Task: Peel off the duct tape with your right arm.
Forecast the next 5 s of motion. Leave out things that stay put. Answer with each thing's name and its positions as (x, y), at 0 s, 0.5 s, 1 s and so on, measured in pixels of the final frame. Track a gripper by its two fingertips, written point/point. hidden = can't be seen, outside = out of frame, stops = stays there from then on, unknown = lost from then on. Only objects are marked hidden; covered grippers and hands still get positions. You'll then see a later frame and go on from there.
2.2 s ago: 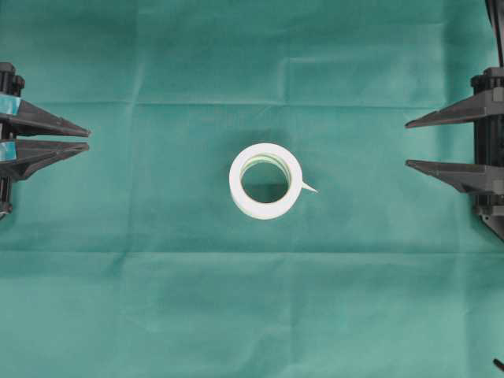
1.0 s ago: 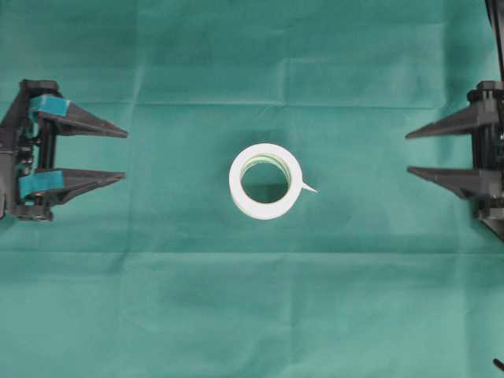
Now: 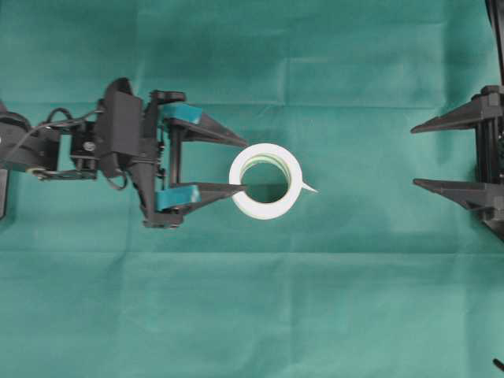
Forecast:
white duct tape roll: (265, 181) (265, 181) (265, 181) (265, 181) (265, 181) (265, 181) (265, 181) (262, 180) (256, 177) (252, 172) (249, 165)
robot's left gripper: (245, 142)/(243, 195) (264, 149)/(262, 202) (273, 176)/(270, 224) (272, 180)/(269, 227) (271, 189)/(268, 233) (270, 194)/(268, 236) (271, 194)/(269, 235) (265, 210)/(262, 221) (263, 210)/(260, 221) (260, 200)/(257, 213) (258, 195)/(255, 209)

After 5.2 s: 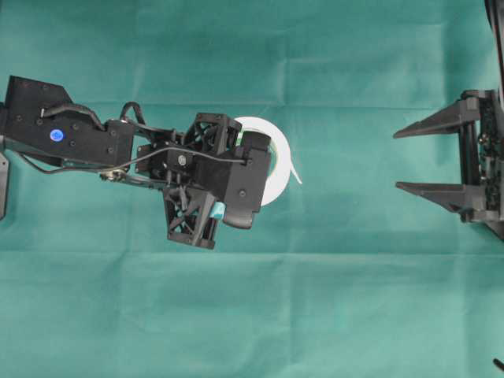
robot's left gripper: (258, 193)/(255, 206) (259, 192)/(256, 205) (259, 191)/(256, 205) (259, 191)/(255, 205) (259, 192)/(256, 205) (258, 192)/(255, 205) (257, 192)/(254, 205) (258, 197)/(255, 210) (257, 197)/(254, 211) (257, 200)/(254, 213) (258, 203)/(255, 216)
robot's right gripper: (400, 188)/(395, 138) (365, 191)/(360, 143) (312, 197)/(309, 150) (294, 199)/(292, 153) (293, 179)/(293, 168) (294, 178)/(294, 171) (296, 176)/(296, 173) (297, 165)/(297, 164) (292, 166)/(292, 165) (291, 171)/(291, 170) (290, 161)/(290, 161)

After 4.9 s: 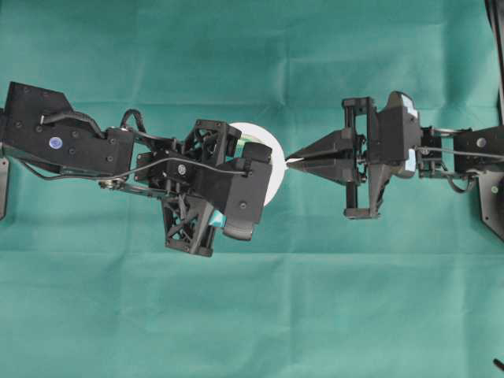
white duct tape roll: (243, 167) (245, 173) (255, 208) (269, 235) (292, 247) (312, 251) (323, 252) (321, 257) (300, 270) (278, 274) (265, 276)
robot's left gripper: (257, 203)/(254, 216) (259, 215)/(255, 228) (260, 251)/(255, 264) (268, 278)/(261, 291) (280, 293)/(272, 307) (291, 299)/(283, 311) (297, 302)/(289, 316) (293, 306)/(285, 319) (274, 319)/(266, 331) (250, 315)/(242, 327) (237, 309)/(229, 321)
robot's right gripper: (290, 164)/(290, 164) (289, 154)/(289, 153) (290, 137)/(290, 136) (287, 124)/(287, 123) (282, 112)/(282, 111) stops

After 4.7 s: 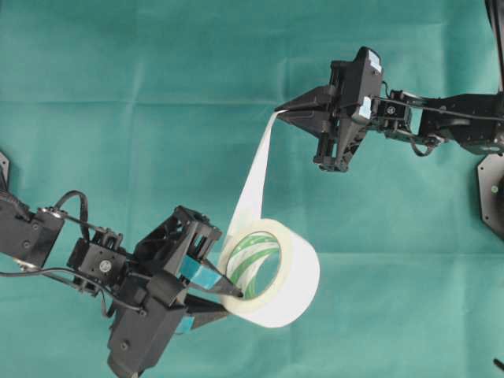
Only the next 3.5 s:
white duct tape roll: (268, 272) (262, 280) (255, 264) (261, 196) (262, 166) (263, 155) (269, 154) (280, 151)
robot's left gripper: (239, 310)/(231, 322) (236, 312)/(228, 325) (234, 315)/(227, 327) (251, 230)/(246, 242) (255, 188)/(251, 201) (262, 183)/(259, 195) (266, 182)/(263, 194) (281, 177)/(278, 188)
robot's right gripper: (279, 113)/(279, 112) (281, 111)/(281, 111) (285, 110)/(287, 102) (293, 123)/(295, 114) (303, 141)/(305, 133) (318, 150)/(319, 141) (330, 154)/(330, 145) (333, 157)/(333, 147)

